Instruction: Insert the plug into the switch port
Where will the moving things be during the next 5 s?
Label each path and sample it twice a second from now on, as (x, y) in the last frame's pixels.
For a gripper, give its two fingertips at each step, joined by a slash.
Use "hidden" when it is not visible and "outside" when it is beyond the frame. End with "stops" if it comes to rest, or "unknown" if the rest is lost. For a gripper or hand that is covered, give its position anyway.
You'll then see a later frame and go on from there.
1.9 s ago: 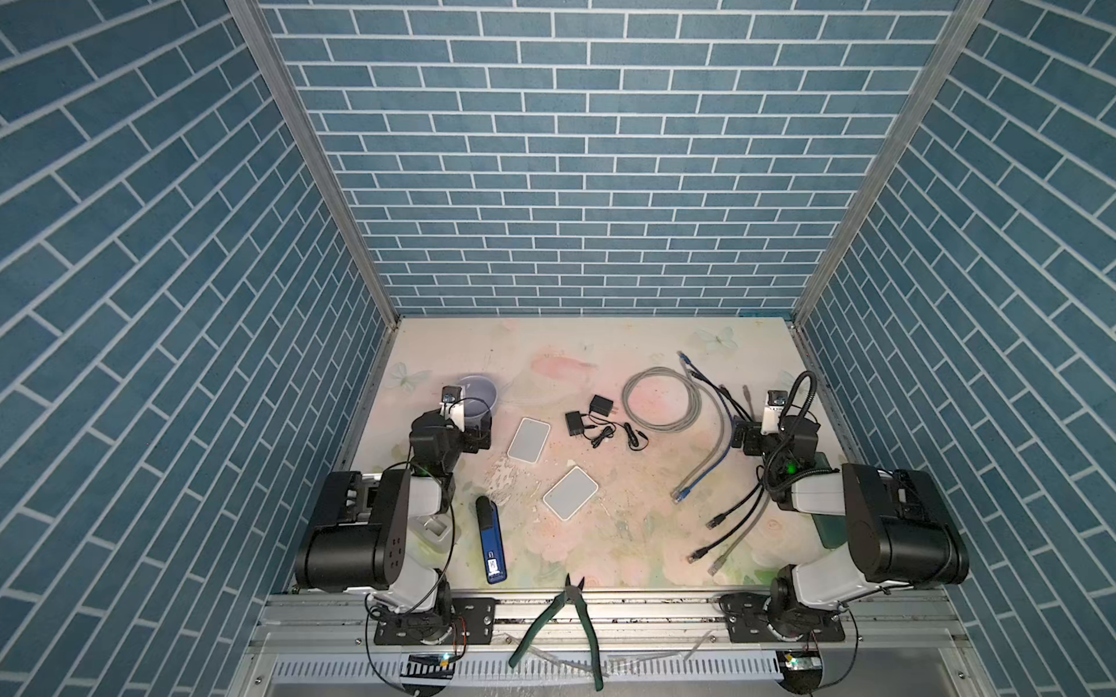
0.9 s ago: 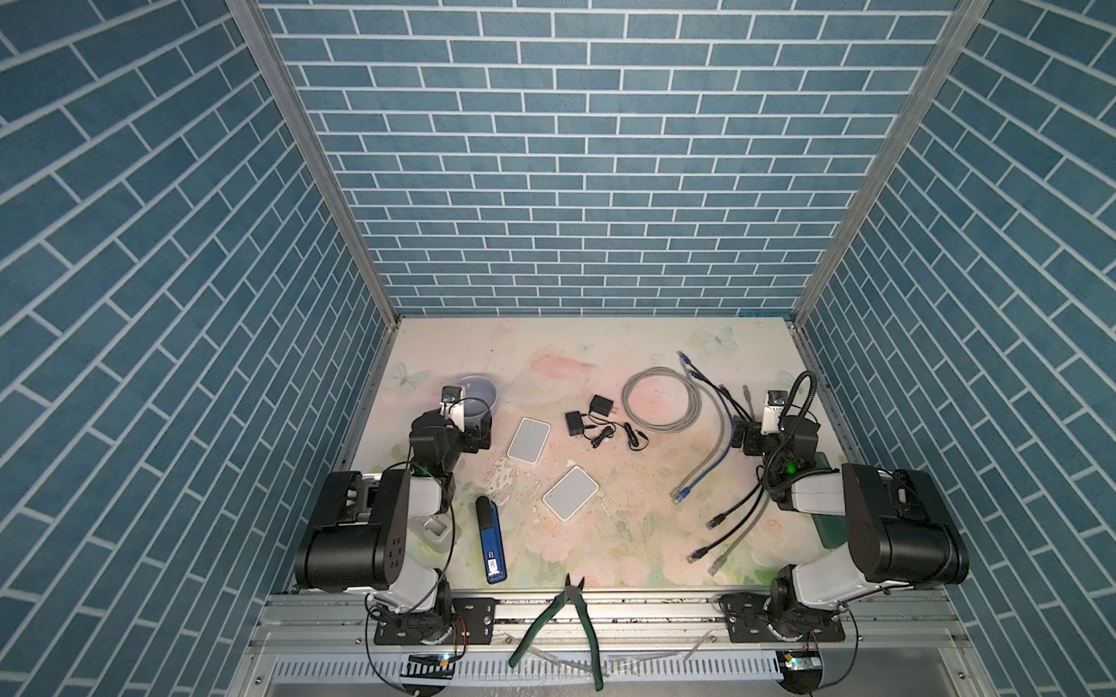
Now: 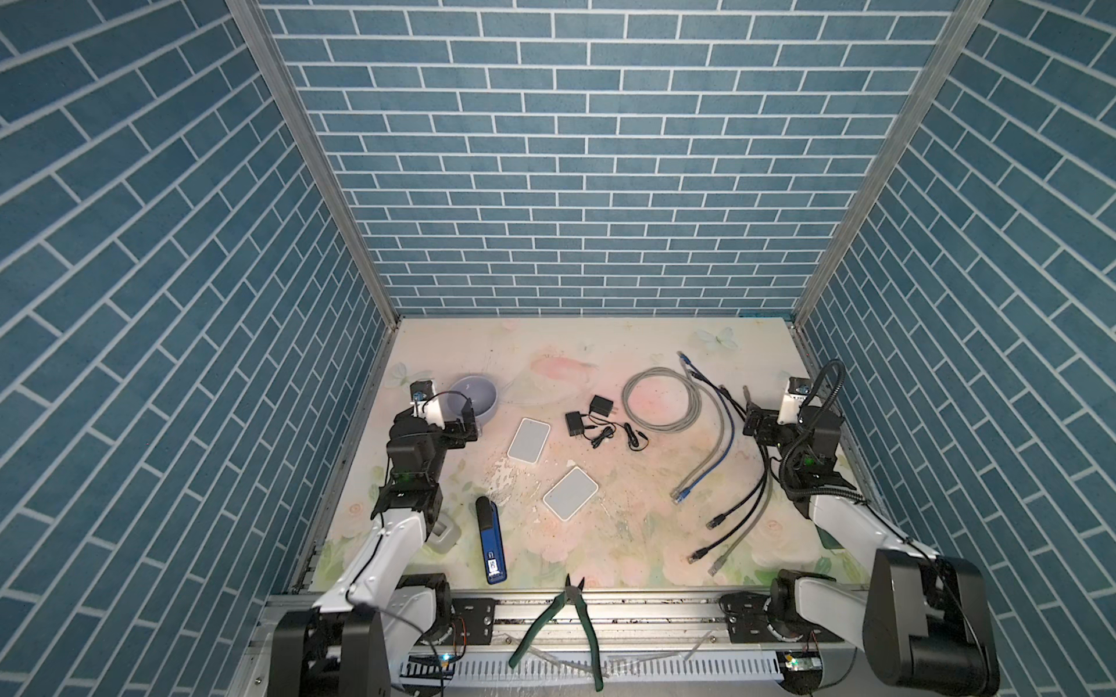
black power adapter with cord: (616, 420) (616, 420) (616, 420) (616, 420) (616, 420) (615, 420) (613, 419) (604, 415) (593, 415) (593, 422) (593, 426)
robot's left gripper: (423, 403)/(469, 401) (431, 418)/(477, 408) (489, 452)/(534, 452) (519, 460)/(563, 466) (525, 452)/(569, 455) (522, 449)/(566, 451) (523, 449)/(566, 451) (523, 449)/(566, 451) (533, 444)/(576, 447) (565, 422)/(604, 422) (570, 417)/(600, 412)
robot's right gripper: (751, 403)/(795, 409) (732, 403)/(774, 412) (691, 420)/(730, 427) (654, 445)/(683, 444) (631, 455)/(647, 445) (630, 447)/(641, 440) (630, 451)/(638, 445) (625, 442)/(627, 440) (603, 434)/(605, 434) stops

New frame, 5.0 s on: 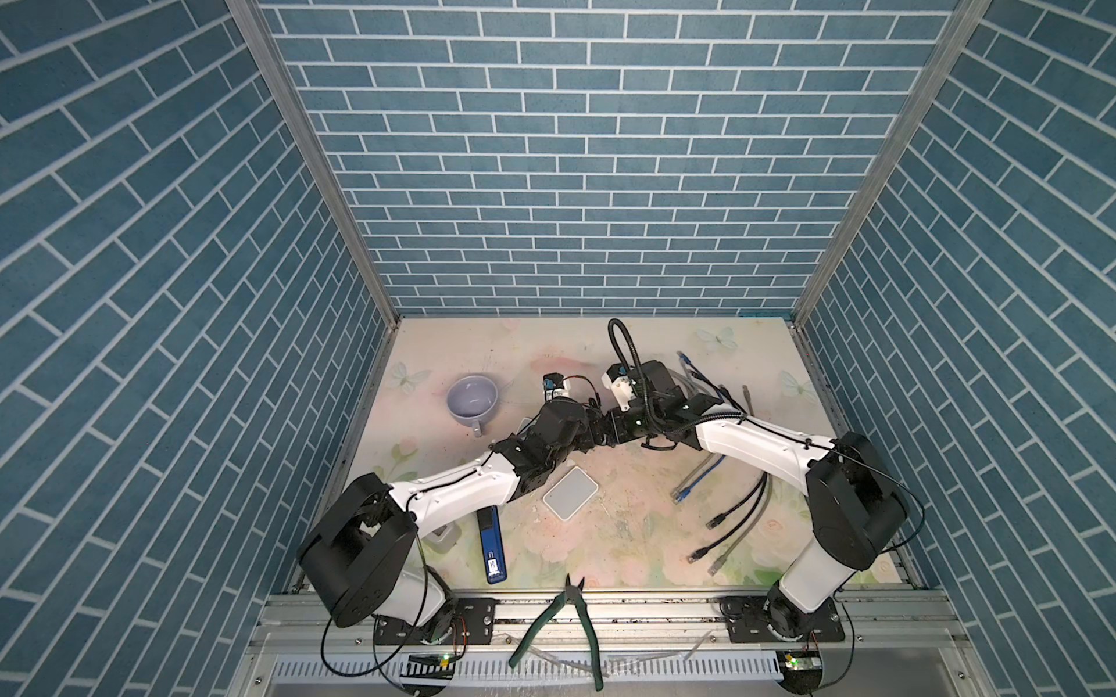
robot's left gripper: (569, 418)/(600, 413) (583, 408)/(602, 404) (595, 399)/(599, 398) stops
robot's right gripper: (599, 427)/(601, 426) (598, 428)/(600, 427) (597, 424)/(599, 423) (597, 425)/(611, 417) (603, 449)/(615, 436) (599, 443)/(610, 426) (596, 437)/(607, 419) (602, 439)/(613, 423) (615, 452)/(628, 431) (610, 453)/(622, 430) (608, 442)/(616, 427)

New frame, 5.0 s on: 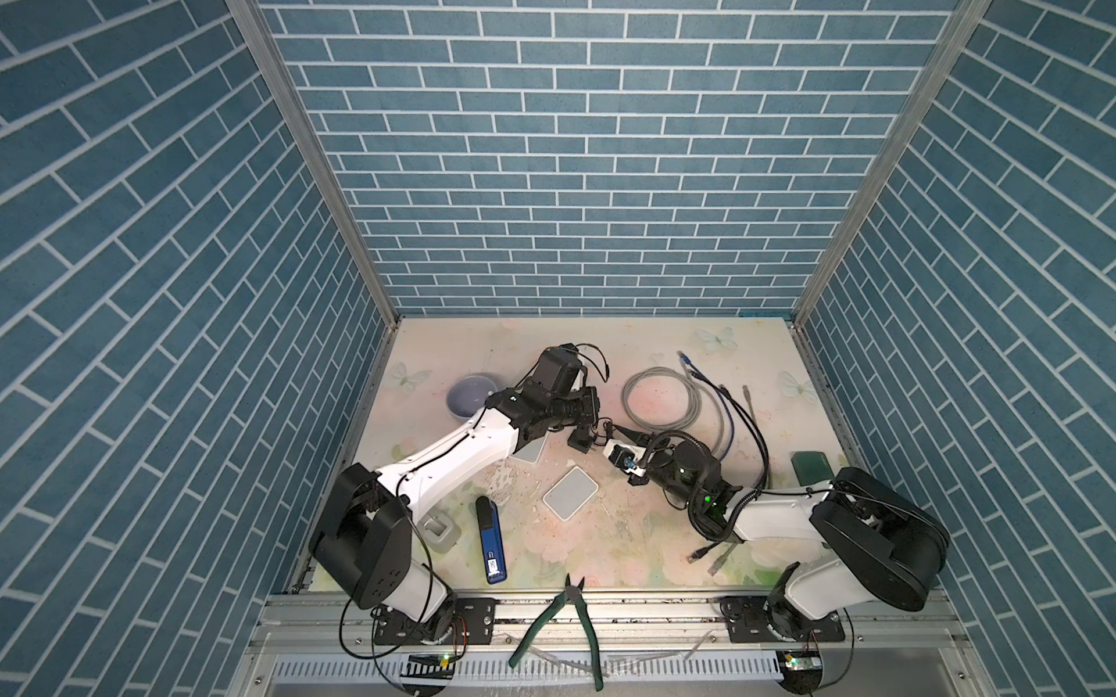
white network switch: (568, 493) (568, 493) (568, 493) (568, 493) (568, 493) (568, 493) (568, 493) (568, 493) (568, 493) (593, 476) (609, 471)
robot's left gripper: (595, 404)/(598, 403) (596, 405)/(599, 404) (595, 405)/(599, 405) (578, 392)/(601, 393) (550, 398)/(593, 410) (554, 458)/(594, 480) (547, 481)/(586, 504) (552, 490)/(585, 510) (558, 491)/(586, 507) (575, 471)/(602, 491) (598, 462)/(620, 488)
robot's right gripper: (608, 442)/(616, 427) (606, 432)/(610, 424) (608, 429)/(608, 429) (619, 422)/(619, 421) (630, 423)/(630, 423) (636, 418)/(636, 418) (641, 418)/(641, 418) (639, 419)/(640, 419) (638, 420)/(638, 420) (630, 416)/(630, 416) (637, 410)/(637, 410)

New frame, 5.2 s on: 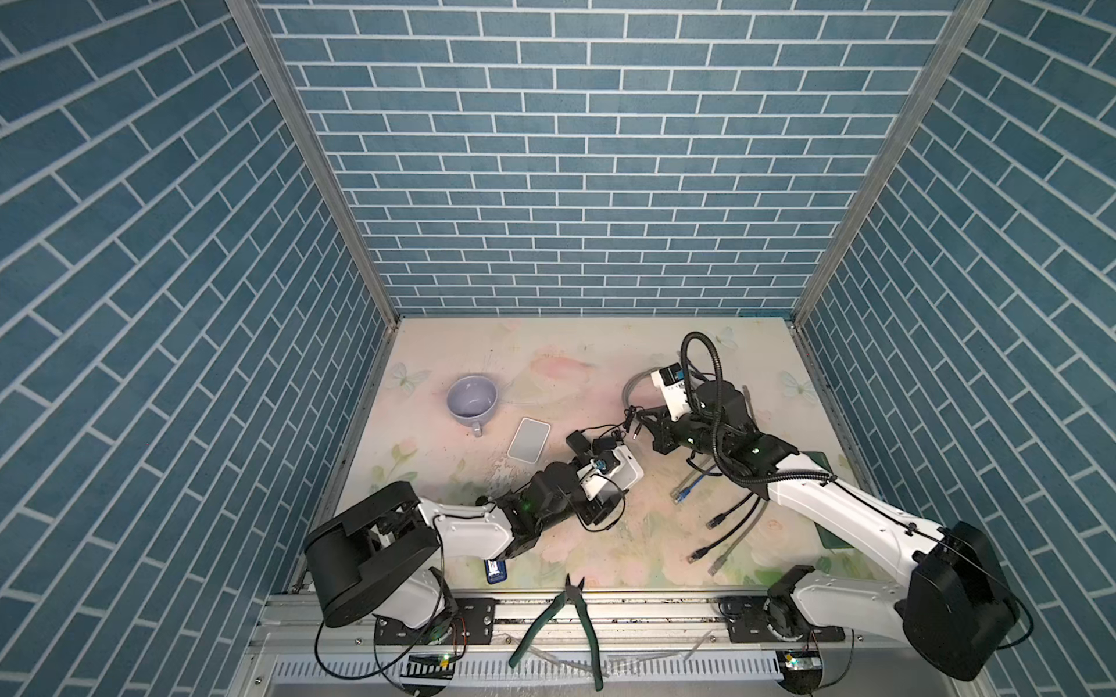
robot's right gripper: (640, 413)/(640, 413) (646, 422)/(647, 422) (643, 426)/(643, 426) (640, 426)/(641, 426) (642, 430)/(642, 430) (639, 428)/(639, 428) (629, 436)/(630, 435) (635, 435)/(635, 435) (635, 436)/(636, 436) (628, 436)/(630, 435) (624, 435)/(626, 434)

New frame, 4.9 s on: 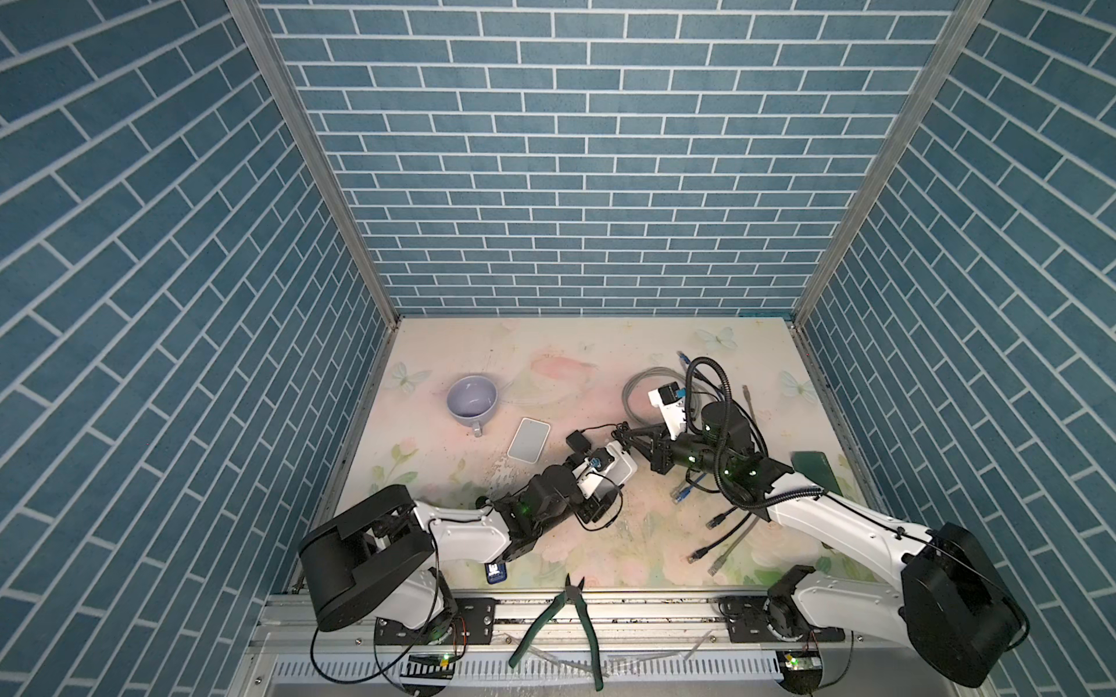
robot's left gripper: (599, 458)/(622, 485) (599, 461)/(621, 488) (599, 462)/(621, 489) (601, 456)/(623, 484) (607, 448)/(629, 478) (607, 444)/(630, 473) (607, 444)/(630, 472) (607, 445)/(630, 473) (605, 446)/(629, 473) (604, 440)/(628, 467) (603, 434)/(628, 461)

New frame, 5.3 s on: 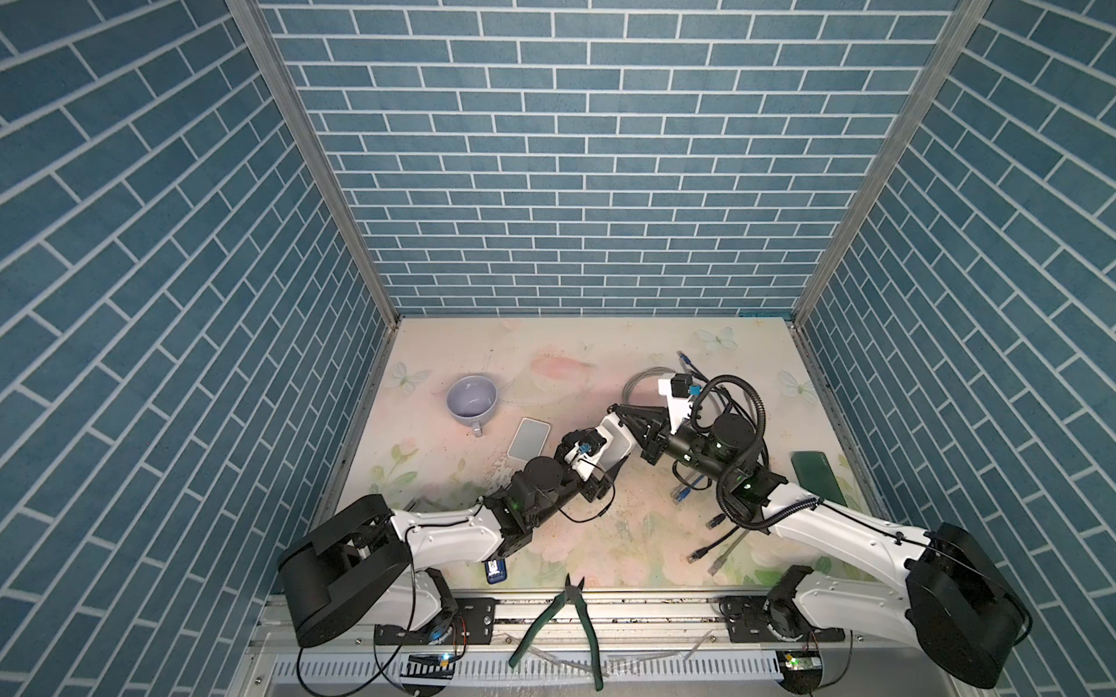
white network switch: (609, 443) (607, 438) (606, 446) (607, 455) (605, 470) (601, 487) (590, 472) (582, 477) stops
robot's left gripper: (602, 430)/(627, 456) (599, 426)/(625, 452) (594, 438)/(620, 462) (588, 443)/(615, 465) (588, 478)/(614, 497) (587, 490)/(614, 505) (578, 463)/(606, 476) (564, 475)/(592, 491) (567, 482)/(594, 498) (563, 473)/(601, 494) (547, 457)/(588, 472)
robot's right gripper: (616, 413)/(618, 412) (615, 410)/(616, 409) (614, 418)/(619, 415) (641, 415)/(656, 412) (641, 446)/(655, 444) (648, 443)/(662, 440) (664, 422)/(679, 416) (671, 407)/(690, 396) (670, 417)/(688, 402) (666, 435)/(677, 419) (678, 465)/(683, 445)

